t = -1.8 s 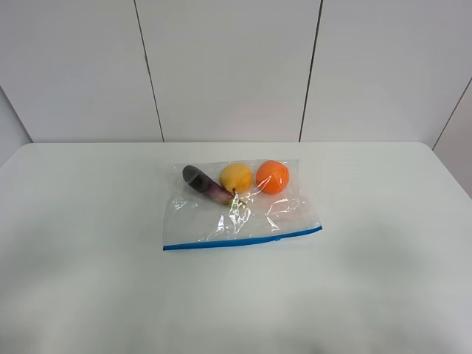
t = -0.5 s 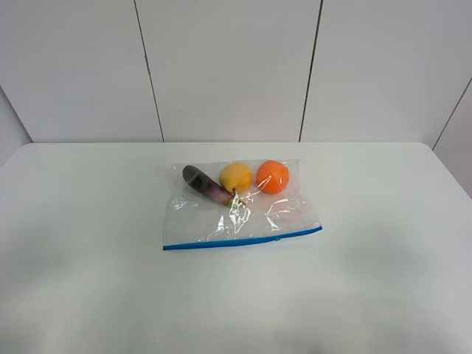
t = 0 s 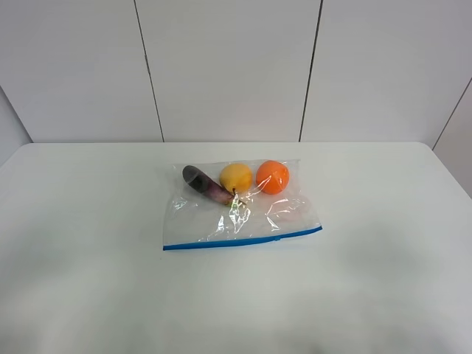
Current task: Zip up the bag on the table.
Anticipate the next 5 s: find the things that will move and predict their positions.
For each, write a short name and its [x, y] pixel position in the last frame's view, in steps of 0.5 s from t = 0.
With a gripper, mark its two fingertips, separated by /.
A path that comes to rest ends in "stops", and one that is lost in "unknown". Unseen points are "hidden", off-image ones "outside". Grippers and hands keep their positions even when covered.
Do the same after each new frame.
right gripper: outside outside outside [430, 115]/[461, 120] [392, 147]/[428, 151] [347, 184]/[383, 190] [323, 197]/[354, 208] [312, 210]/[340, 224] [301, 225]/[322, 237] [307, 228]/[314, 234] [310, 218]/[311, 221]

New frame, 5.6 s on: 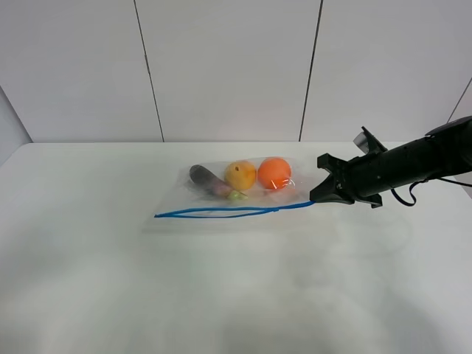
clear zip bag with produce: [238, 188] [241, 179] stops
left gripper: outside outside outside outside outside outside [44, 121]/[47, 135] [90, 138]/[99, 156] [137, 154]/[150, 178] [172, 164]/[190, 187] [190, 171]/[211, 192]
right gripper: [310, 197]/[311, 201] [310, 184]/[311, 188] stops

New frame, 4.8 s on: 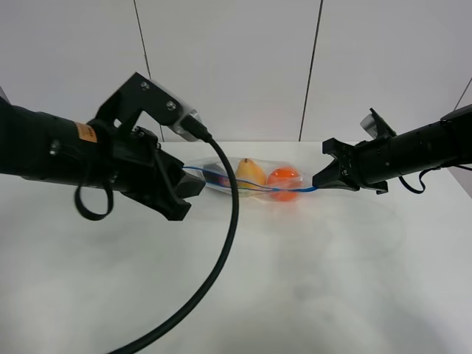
left gripper: [184, 164]/[205, 184] [200, 181]/[222, 204] [235, 194]/[255, 217] [248, 192]/[264, 216] [253, 189]/[266, 212] [256, 187]/[267, 207] [257, 186]/[268, 206] [258, 187]/[268, 206] [266, 188]/[275, 208] stops
right gripper: [313, 182]/[313, 187] [313, 182]/[314, 187] [315, 187]/[315, 192] [313, 191]/[314, 195] [309, 191]/[310, 196] [303, 190]/[304, 195] stops

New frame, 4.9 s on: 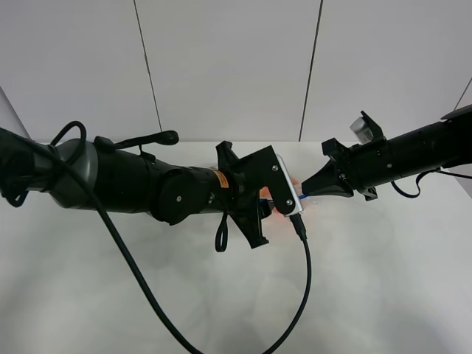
left gripper: [266, 188]/[274, 206] [266, 190]/[274, 209] [268, 196]/[272, 205] [269, 199]/[270, 202] [267, 203]/[267, 205] [252, 203]/[253, 205] [235, 201]/[236, 204] [220, 197]/[221, 199] [206, 190]/[206, 192] [191, 184]/[192, 186] [182, 181]/[183, 183]

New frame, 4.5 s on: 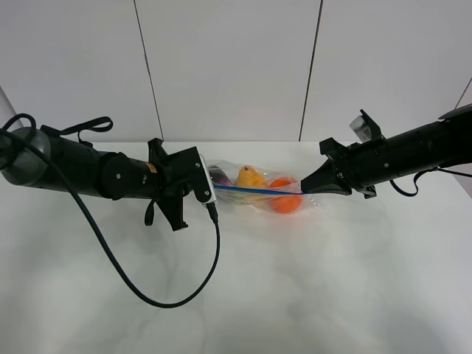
left gripper: [192, 184]/[192, 186] [182, 181]/[183, 183] [173, 178]/[174, 181] [168, 176]/[171, 182] [165, 174]/[169, 184] [161, 171]/[169, 186] [157, 170]/[171, 184] [140, 176]/[155, 187] [98, 186]/[107, 196] [81, 193]/[91, 202] [73, 170]/[80, 176]
right gripper: [301, 187]/[302, 192] [301, 186]/[302, 191] [301, 186]/[302, 191] [302, 187]/[304, 192] [304, 188]/[305, 193] [305, 189]/[306, 193] [305, 190]/[307, 194] [307, 192]/[308, 196] stops

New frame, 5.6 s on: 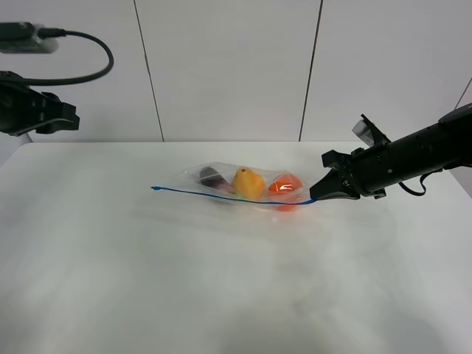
right gripper: [310, 193]/[311, 198] [310, 193]/[311, 198] [310, 193]/[311, 198] [310, 193]/[312, 198] [310, 193]/[312, 198] [310, 193]/[312, 198] [310, 193]/[312, 198] [312, 195]/[314, 200] [312, 196]/[321, 201] [310, 192]/[332, 199] [309, 189]/[337, 196]

